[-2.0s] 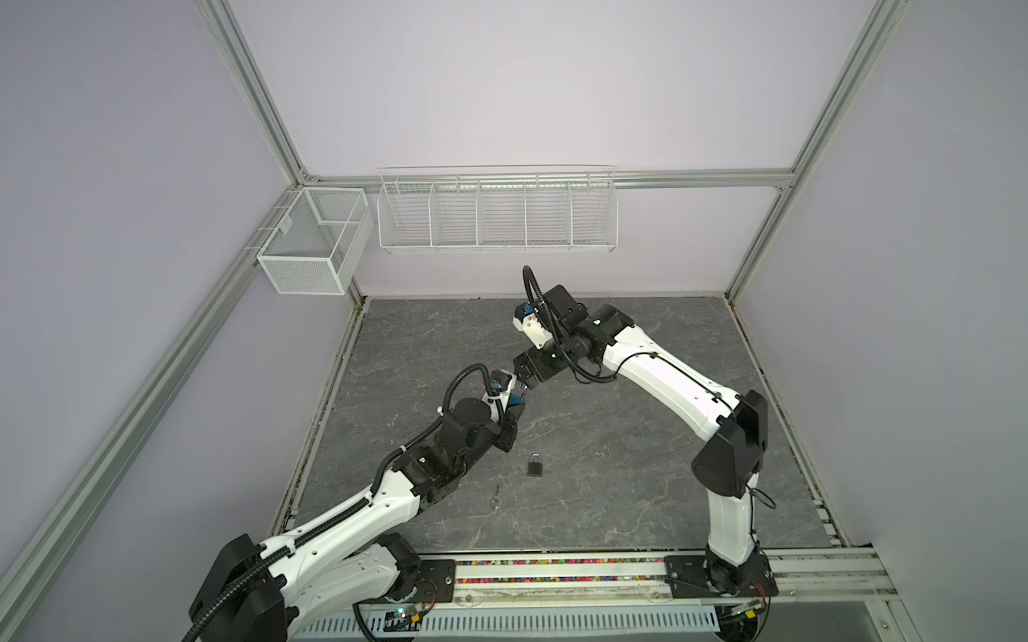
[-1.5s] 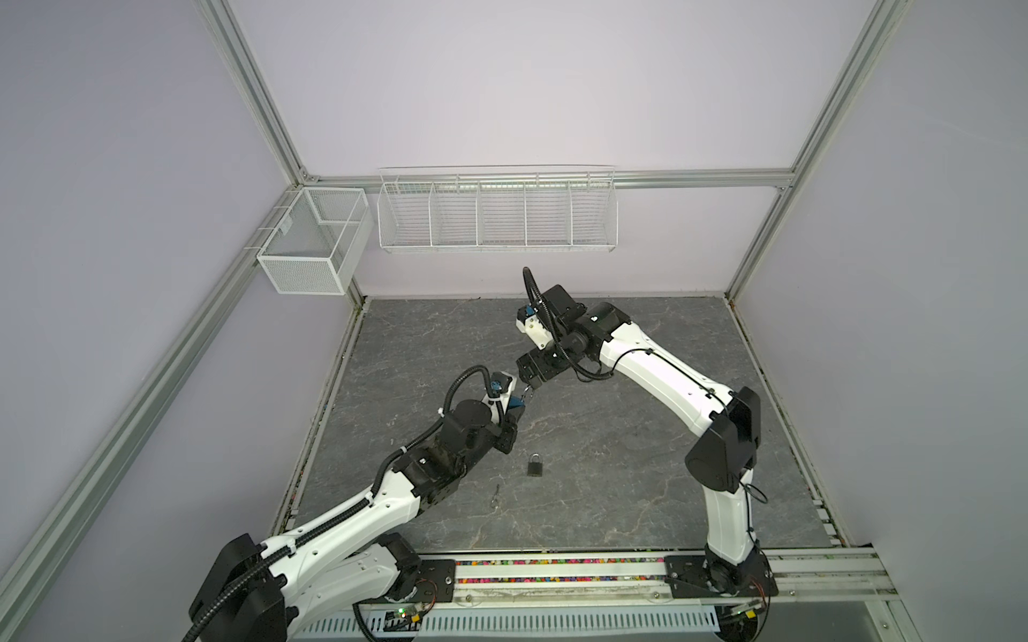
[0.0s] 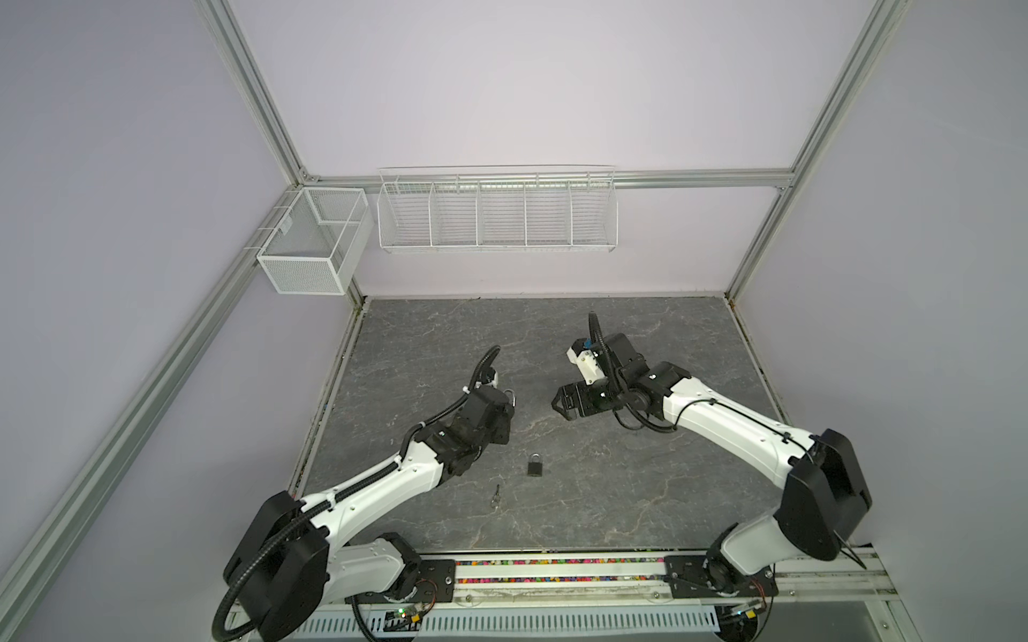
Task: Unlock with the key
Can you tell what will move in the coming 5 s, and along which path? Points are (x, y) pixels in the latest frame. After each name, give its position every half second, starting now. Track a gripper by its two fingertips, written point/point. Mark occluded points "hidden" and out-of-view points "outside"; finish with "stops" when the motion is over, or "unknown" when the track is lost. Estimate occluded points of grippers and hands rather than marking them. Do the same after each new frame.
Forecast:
blue padlock: (503, 403) hidden hidden hidden hidden (483, 419) stops
robot's left gripper: (488, 410)/(502, 412) (480, 414)/(493, 413) (478, 419)/(491, 418) (476, 421)/(490, 419) (469, 410)/(495, 407) (441, 408)/(483, 398) (425, 414)/(468, 400) (414, 422)/(456, 405) stops
robot's right gripper: (553, 406)/(583, 398) (548, 420)/(578, 413) (550, 421)/(581, 414) (549, 422)/(581, 415) (541, 430)/(574, 419) (515, 463)/(547, 445) (494, 498)/(526, 476) (488, 505)/(517, 483) (484, 503)/(510, 481) (493, 503)/(517, 480) (514, 488)/(536, 467)

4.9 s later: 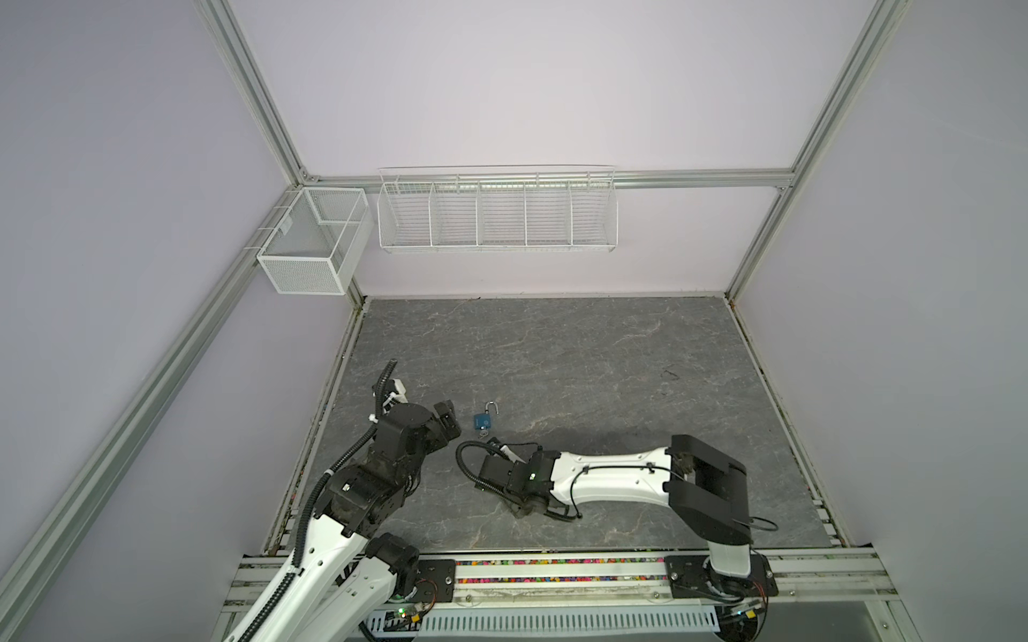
robot's right gripper: (512, 493)/(534, 471) (505, 499)/(521, 482) (508, 501)/(518, 491) (508, 498)/(514, 492) (510, 492)/(513, 489) (513, 498)/(517, 492) (501, 498)/(511, 484) (500, 496)/(508, 486) (502, 493)/(507, 487) (509, 487)/(511, 485) (516, 473)/(517, 472)

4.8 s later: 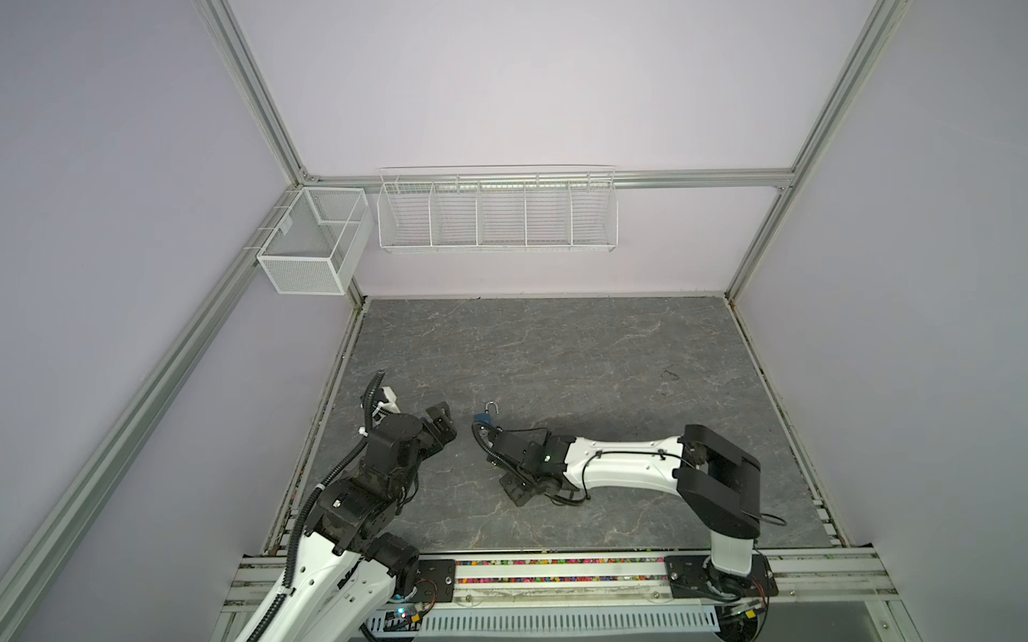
robot's left gripper: (406, 429)/(445, 406) (419, 423)/(455, 401) (458, 402)/(487, 395) (522, 398)/(545, 414) (552, 393)/(571, 413) (562, 391)/(573, 403) (569, 389)/(575, 397) (573, 391)/(574, 392) (574, 393)/(576, 394) (581, 393)/(582, 394) (588, 392)/(588, 393)
robot's right gripper: (515, 481)/(516, 480) (521, 450)/(523, 449) (547, 405)/(548, 405) (568, 386)/(570, 386) (566, 383)/(568, 382) (565, 379)/(566, 379) (567, 378)/(568, 378) (567, 377)/(569, 377) (570, 377)/(586, 371) (573, 387)/(583, 376) (575, 387)/(579, 380)

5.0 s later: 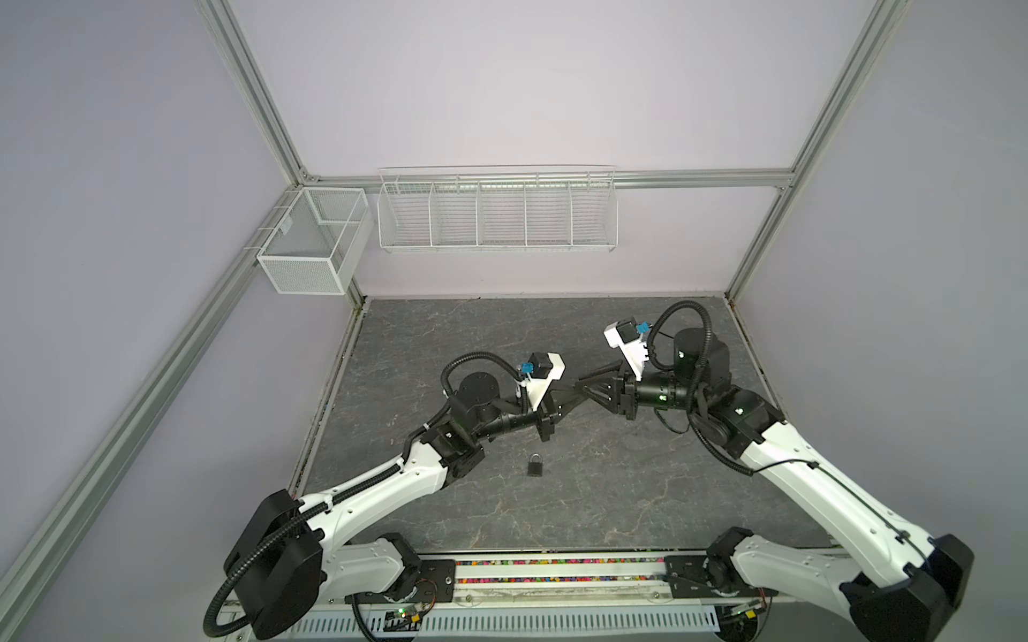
small silver key: hidden hidden (588, 387) (589, 381) (589, 376) (589, 374) (587, 373) (587, 374) (588, 372) (589, 368) (586, 362)
robot's left gripper: (588, 392)/(589, 393) (589, 393)/(590, 394) (590, 392)/(591, 394) (589, 383)/(591, 388) (589, 380)/(590, 382) (590, 378)/(590, 379) (592, 376)/(592, 377) (591, 379)/(592, 380) (592, 378)/(592, 380) (591, 373)/(593, 378) (584, 364)/(592, 379)
robot's right gripper: (575, 387)/(579, 380) (579, 381)/(580, 380) (582, 380)/(582, 379) (584, 373)/(584, 372) (585, 368)/(585, 367) (587, 370)/(590, 363) (584, 374)/(587, 368) (584, 371)/(585, 367) (585, 367)/(586, 366) (586, 362)/(586, 362) (586, 354)/(586, 353)

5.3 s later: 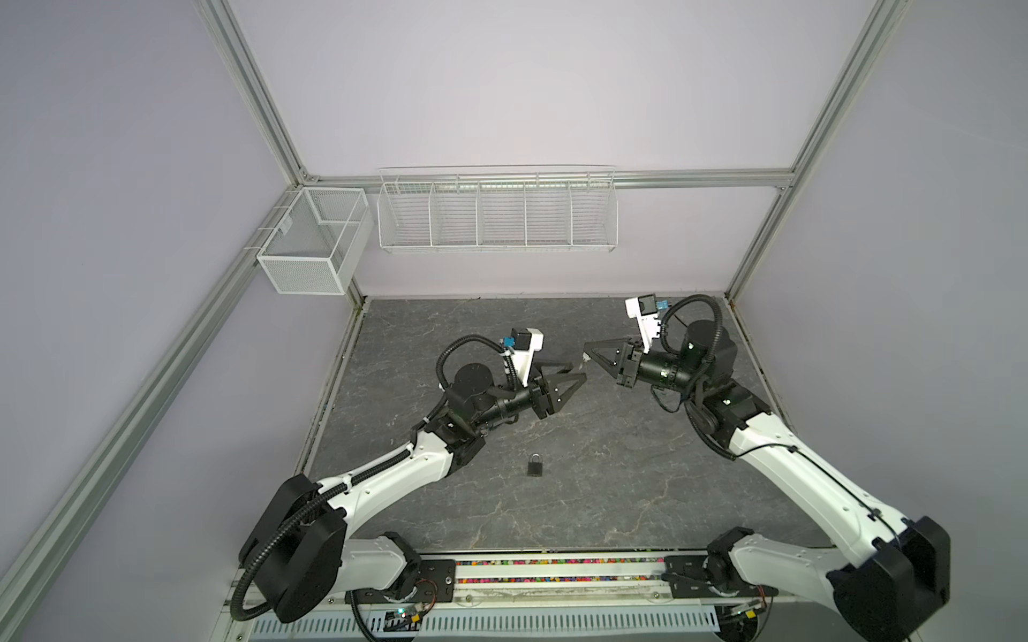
small silver key: (585, 358) (580, 351) (578, 348) (578, 350) (573, 351) (566, 368) stops
robot's left gripper: (572, 365)/(584, 377) (574, 357)/(578, 359) (576, 356)/(577, 356) (576, 356)/(577, 356) (565, 350)/(566, 350) (557, 371)/(558, 372) stops
robot's right gripper: (583, 348)/(584, 347) (578, 342)/(579, 342) (579, 338)/(579, 338) (579, 338)/(581, 338) (585, 353)/(593, 344) (588, 366)/(593, 356) (569, 374)/(571, 365) (563, 377)/(564, 372) stops

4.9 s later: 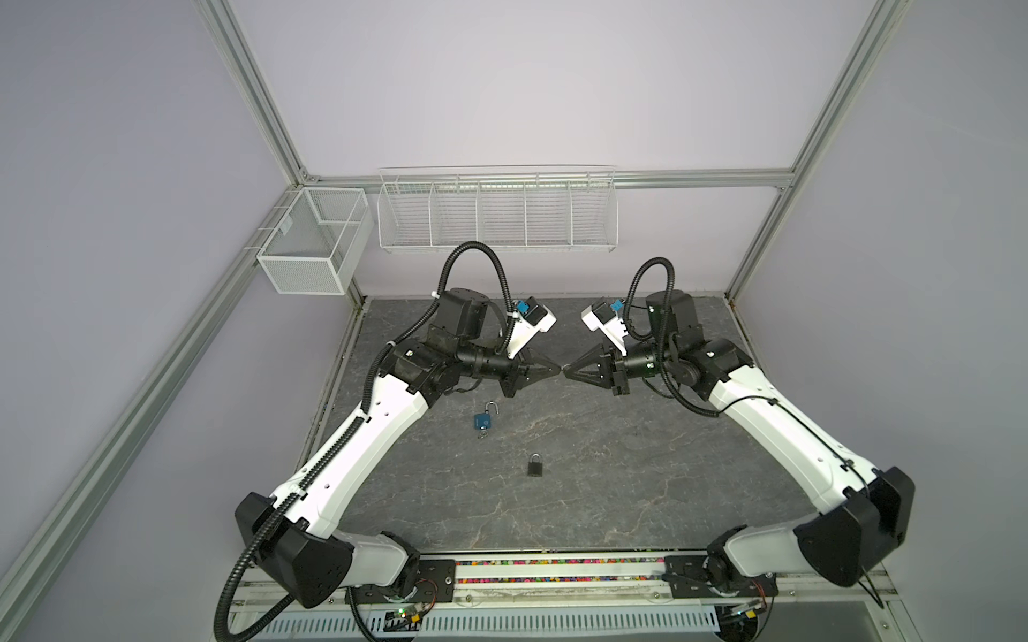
small silver key: (564, 369) (563, 366) (557, 360) (549, 357) (553, 352) (552, 349) (549, 350) (548, 353) (553, 354) stops
robot's left gripper: (559, 369)/(559, 370) (550, 351)/(562, 366) (529, 336)/(544, 344) (542, 338)/(551, 340) (545, 336)/(553, 339) (543, 333)/(551, 334) (548, 336)/(550, 336) (550, 336)/(550, 337) (554, 341)/(555, 341) (559, 350)/(560, 351) (563, 345)/(563, 346)
robot's right gripper: (565, 375)/(565, 374) (564, 375)/(565, 373) (568, 363)/(568, 362) (548, 365)/(549, 364) (549, 359)/(550, 359) (548, 359)/(548, 359) (546, 356)/(546, 356) (545, 356)/(547, 356) (560, 361)/(564, 354) (555, 367)/(558, 361) (556, 365)/(557, 361)

